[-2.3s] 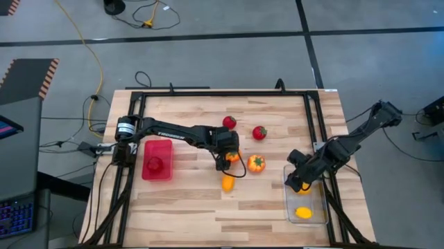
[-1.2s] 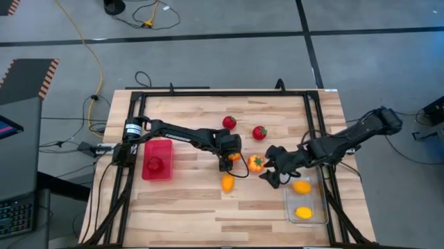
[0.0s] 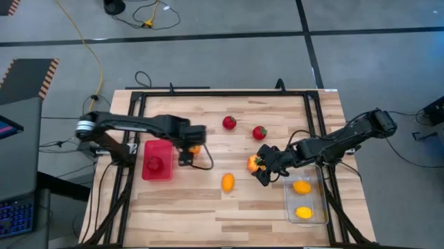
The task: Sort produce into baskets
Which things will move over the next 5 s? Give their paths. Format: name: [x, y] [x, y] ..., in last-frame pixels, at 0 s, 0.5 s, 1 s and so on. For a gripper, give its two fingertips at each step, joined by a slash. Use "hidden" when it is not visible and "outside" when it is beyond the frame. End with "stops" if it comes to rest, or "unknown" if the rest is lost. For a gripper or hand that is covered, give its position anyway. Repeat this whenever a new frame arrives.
orange bell pepper: [194, 147] [174, 147] [161, 147] stops
robot's left gripper: [190, 140]/[191, 154] [161, 142]/[167, 155] [156, 143]/[162, 156] [154, 143]/[162, 157] [153, 145]/[161, 159] [154, 145]/[161, 159] [154, 144]/[161, 159] [154, 141]/[160, 156] stops
robot's right gripper: [251, 174]/[257, 164] [251, 174]/[257, 164] [251, 174]/[257, 164] [249, 174]/[255, 165] [241, 174]/[246, 165] [228, 179]/[235, 170] [223, 180]/[236, 177] [223, 181]/[236, 179] [222, 179]/[236, 177] [223, 181]/[236, 180] [221, 184]/[233, 182]

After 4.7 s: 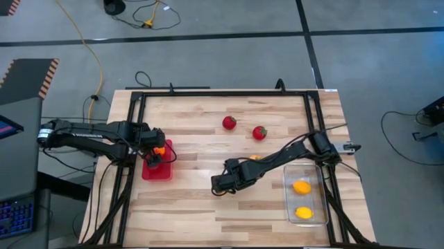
orange-yellow mango: hidden hidden hidden [280, 177] hidden hidden [295, 204] stops
robot's right gripper: [221, 184]/[234, 182] [222, 185]/[233, 182] [248, 174]/[259, 170] [279, 179]/[290, 171] [299, 198]/[308, 187] [300, 201]/[310, 189] [300, 203]/[313, 190] [272, 182]/[285, 170] [239, 180]/[246, 165] [253, 172]/[260, 157] [257, 166]/[262, 152]

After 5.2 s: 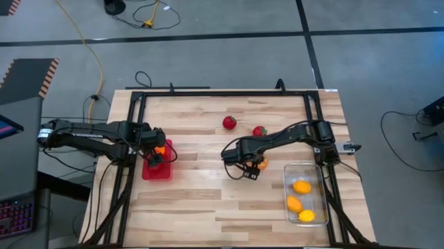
orange bell pepper: [259, 162] [258, 162] [252, 163] [235, 163] [216, 164] [201, 166] [191, 168] [186, 169] [181, 170] [181, 170] [177, 165]
robot's left gripper: [156, 140]/[162, 156] [156, 140]/[162, 156] [160, 140]/[165, 156] [170, 140]/[174, 156] [184, 141]/[183, 160] [189, 151]/[184, 170] [189, 157]/[181, 176] [189, 160]/[179, 179] stops
robot's right gripper: [257, 168]/[262, 153] [259, 168]/[262, 155] [249, 170]/[253, 158] [231, 171]/[235, 160] [215, 169]/[220, 158] [202, 168]/[206, 157] [190, 175]/[193, 164] [185, 175]/[186, 165] stops

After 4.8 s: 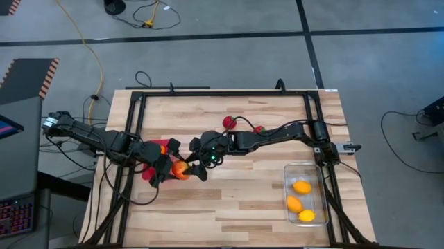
orange bell pepper: [181, 170] [172, 160] [166, 157] [159, 154] [160, 155] [162, 158] stops
robot's left gripper: [187, 163]/[181, 176] [178, 154]/[173, 168] [162, 147]/[159, 160] [162, 148]/[158, 162] [162, 147]/[158, 163] [163, 146]/[159, 162] [164, 146]/[160, 162] [164, 146]/[160, 162] [164, 146]/[160, 162] [163, 146]/[161, 162] [173, 140]/[172, 157]
robot's right gripper: [183, 175]/[184, 164] [190, 165]/[193, 153] [211, 145]/[216, 132] [219, 136]/[226, 125] [220, 130]/[228, 119] [220, 132]/[226, 121] [222, 120]/[231, 108] [224, 129]/[233, 118] [223, 130]/[229, 121] [206, 137]/[213, 127] [189, 152]/[193, 140]

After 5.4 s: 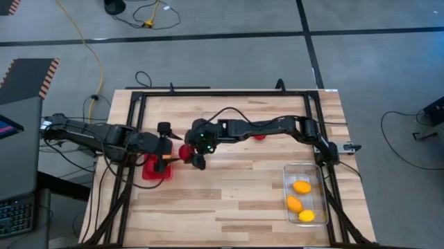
red tomato: [187, 152] [185, 152] [184, 153] [182, 153] [163, 146] [157, 149] [153, 154] [152, 158] stops
robot's left gripper: [182, 140]/[180, 158] [185, 145]/[181, 163] [185, 147]/[182, 160] [184, 146]/[182, 159] [166, 138]/[167, 151] [148, 146]/[150, 158] [148, 150]/[151, 161] [149, 152]/[150, 164] [149, 151]/[150, 165] [148, 151]/[149, 166] [149, 146]/[152, 160]
robot's right gripper: [184, 163]/[185, 151] [180, 164]/[180, 152] [180, 164]/[180, 152] [179, 165]/[180, 150] [197, 154]/[200, 141] [200, 150]/[204, 137] [211, 145]/[216, 132] [218, 142]/[223, 130] [219, 140]/[225, 128] [230, 134]/[236, 121] [239, 131]/[245, 117]

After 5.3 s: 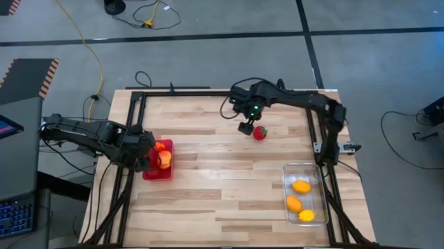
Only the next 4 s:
red tomato: [259, 133] [259, 133] [259, 133] [259, 133] [254, 133] [232, 136] [207, 137] [196, 136] [193, 135]
robot's left gripper: [150, 145]/[152, 160] [150, 145]/[153, 160] [150, 145]/[153, 160] [150, 145]/[153, 160] [150, 145]/[153, 160] [158, 145]/[160, 160] [177, 138]/[177, 155] [186, 130]/[187, 148] [191, 126]/[193, 145]
robot's right gripper: [246, 130]/[252, 116] [253, 135]/[261, 122] [255, 137]/[264, 125] [257, 141]/[265, 129] [255, 140]/[262, 129] [231, 144]/[237, 134] [199, 147]/[202, 137] [188, 141]/[190, 135] [187, 141]/[188, 135]

